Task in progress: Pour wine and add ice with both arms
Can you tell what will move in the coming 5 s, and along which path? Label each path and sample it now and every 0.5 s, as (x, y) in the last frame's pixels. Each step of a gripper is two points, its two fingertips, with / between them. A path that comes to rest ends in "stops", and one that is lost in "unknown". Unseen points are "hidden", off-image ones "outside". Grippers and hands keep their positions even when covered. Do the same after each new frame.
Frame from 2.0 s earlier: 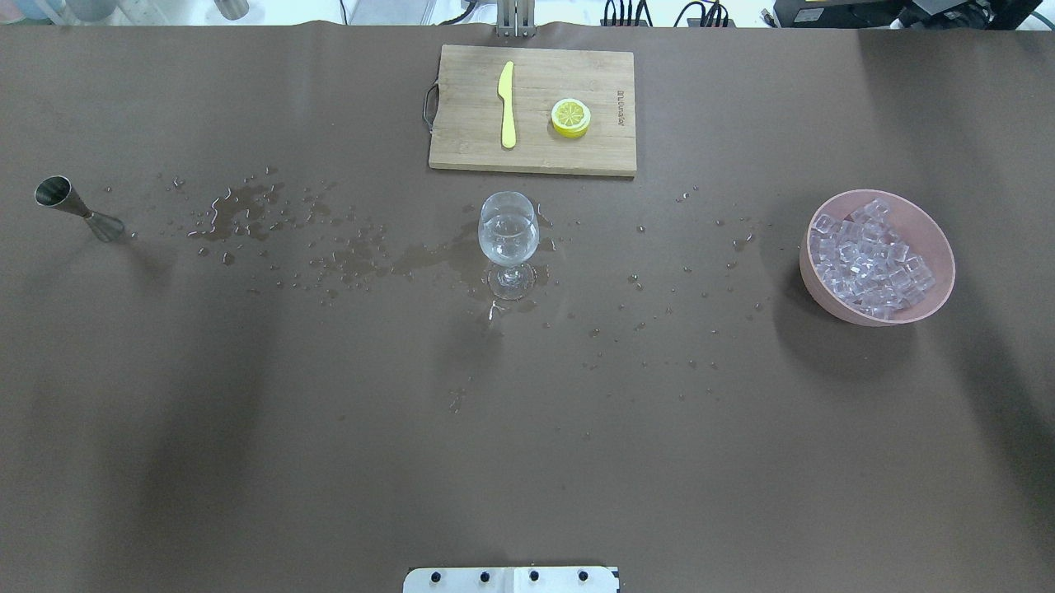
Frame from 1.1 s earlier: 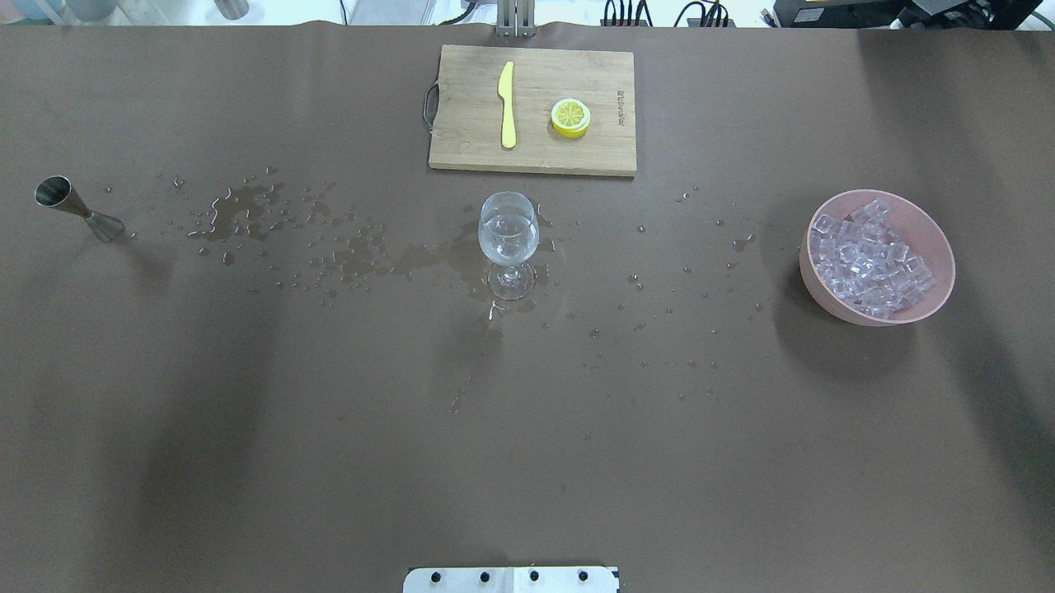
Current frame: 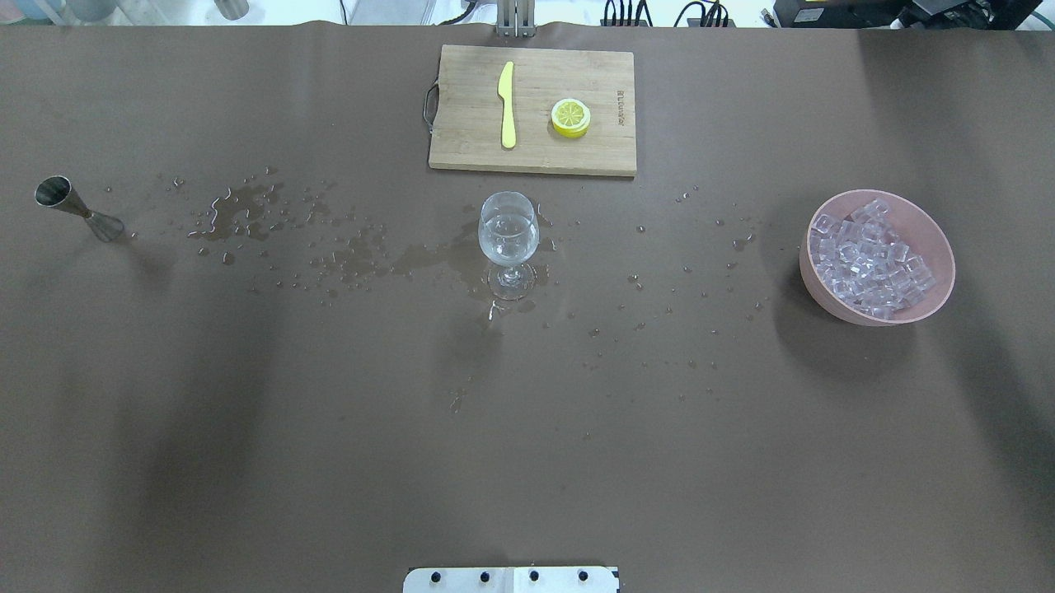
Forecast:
robot's left gripper: outside outside outside outside outside outside outside/(17, 215) outside/(35, 219) (6, 204)/(59, 220) (23, 215)/(76, 228) (44, 212)/(97, 223)

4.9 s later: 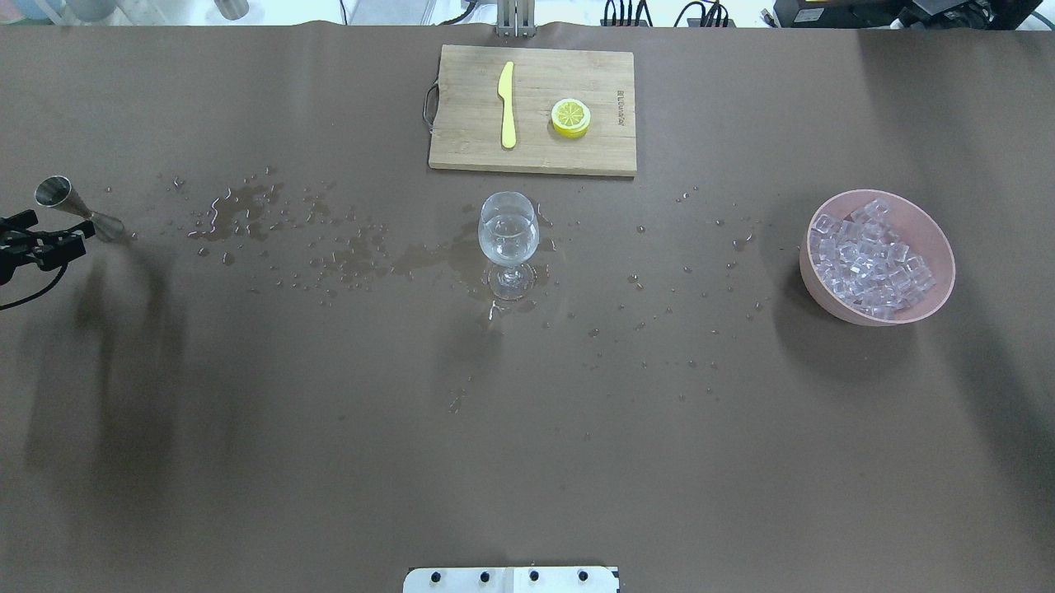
steel jigger: (79, 209) (79, 209) (86, 203) (110, 180) (134, 158) (193, 152) (298, 168) (403, 184) (447, 195) (446, 202) (444, 209)
robot's left gripper: (37, 216)/(91, 227) (63, 202)/(115, 212) (69, 203)/(116, 212) (99, 199)/(112, 201) (133, 167)/(146, 170) (205, 142)/(220, 145) (355, 179)/(372, 184) (418, 185)/(434, 195) (441, 182)/(456, 194) (437, 189)/(449, 203) (438, 204)/(447, 219)

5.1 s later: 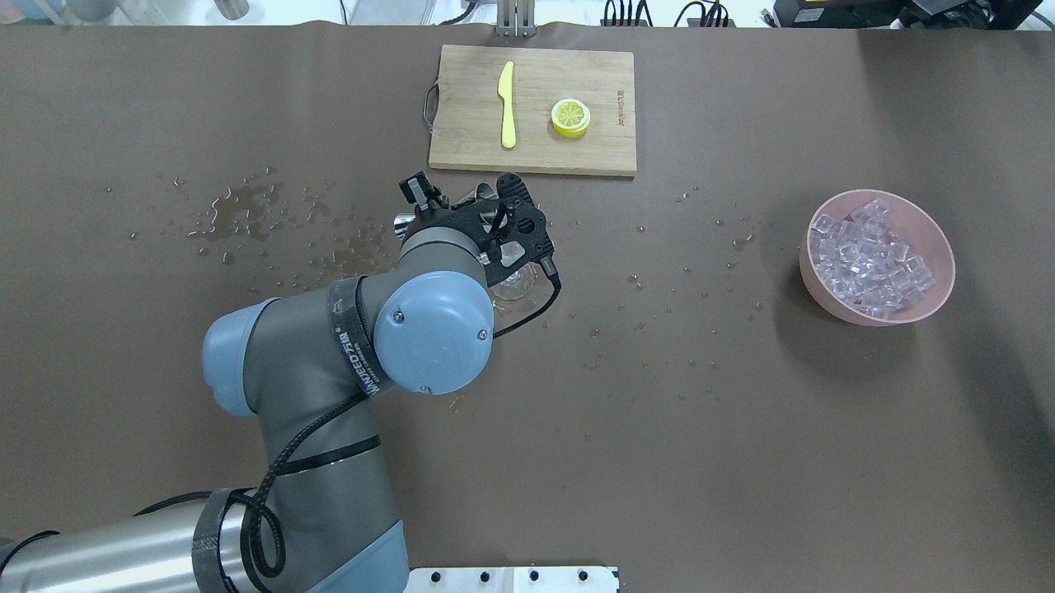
steel jigger: (443, 211) (446, 212) (445, 201) (442, 187) (440, 173) (402, 171) (364, 169) (278, 183) (173, 204) (82, 224) (81, 233)
robot's left gripper: (440, 204)/(449, 220) (444, 203)/(450, 220) (437, 189)/(440, 206) (442, 173)/(442, 192) (439, 163)/(436, 181) (416, 142)/(420, 161) (356, 156)/(372, 169) (277, 178)/(293, 184) (167, 208)/(180, 214) (96, 217)/(110, 223) (85, 222)/(99, 228)
robot's right gripper: outside outside outside outside outside outside outside outside outside (1049, 189)/outside (1043, 191)/outside

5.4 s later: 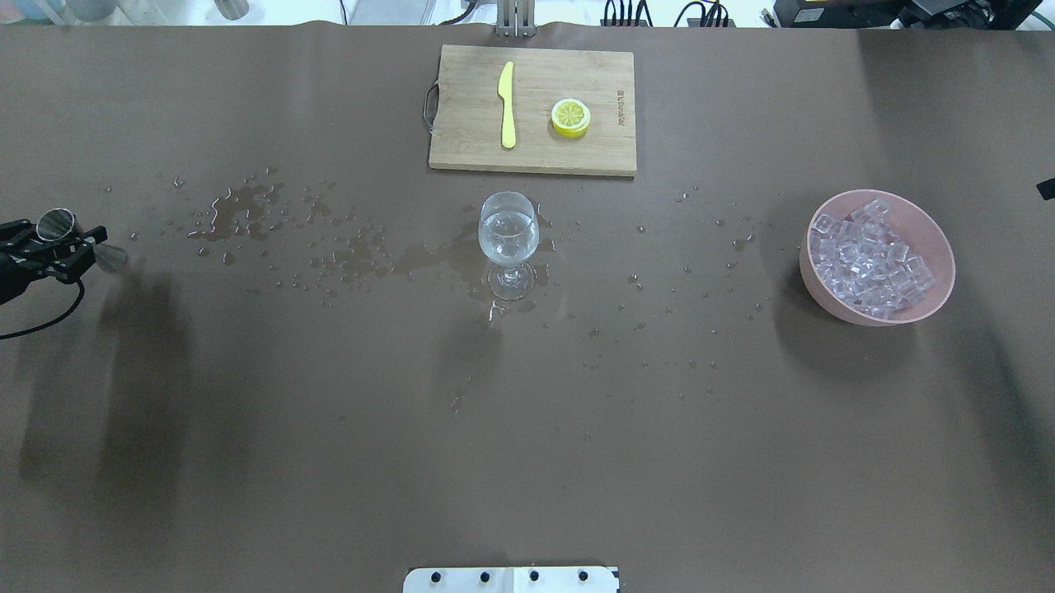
clear ice cube: (842, 270) (842, 270) (842, 270) (842, 270) (842, 270) (842, 270) (842, 270) (842, 270) (842, 270) (839, 260) (834, 245)
robot's left gripper: (79, 221)/(104, 231) (52, 215)/(104, 234) outside/(34, 225) outside outside outside stops
robot's right gripper: (1041, 192)/outside (1040, 193)/outside (1036, 195)/outside (1029, 197)/outside (1001, 191)/(1050, 170) (946, 200)/(1002, 187) (884, 246)/(940, 234) (854, 271)/(906, 257) (838, 271)/(886, 256) (843, 271)/(875, 261) (841, 258)/(854, 254)

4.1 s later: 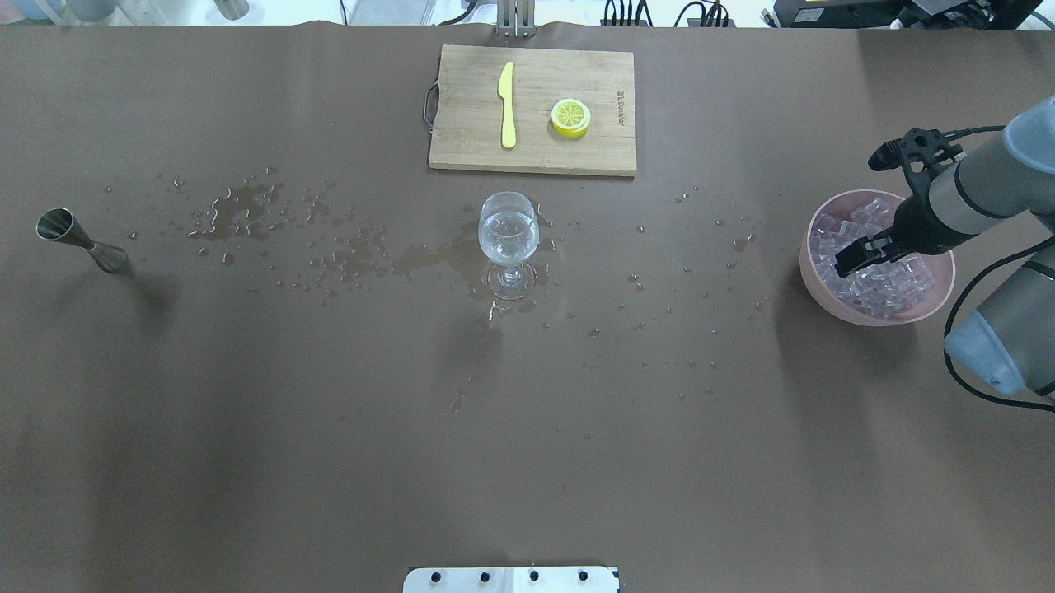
clear ice cube: (842, 270) (837, 255) (833, 241) (702, 167) (529, 170) (503, 184) (506, 222) (508, 236) stops
robot's right gripper: (838, 272)/(884, 257) (849, 270)/(867, 264) (825, 237)/(838, 233) (690, 164)/(706, 164) (521, 166)/(538, 170) (486, 183)/(503, 186) (481, 183)/(507, 188) (495, 170)/(563, 186) (733, 151)/(801, 159) (988, 189)/(1050, 176) outside

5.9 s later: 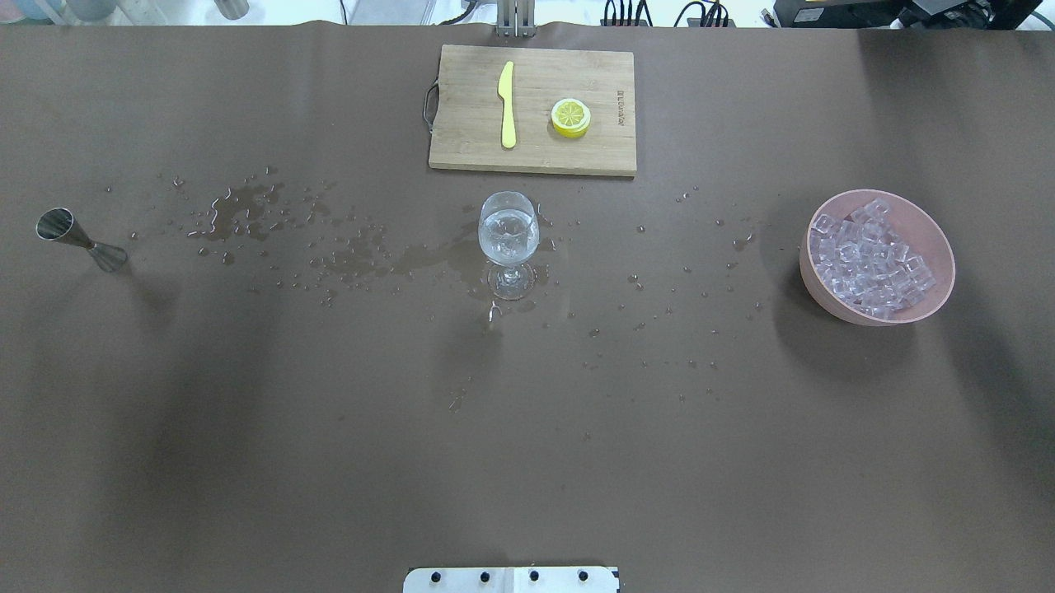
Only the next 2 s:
robot's right gripper: outside outside (1053, 174)/outside stops

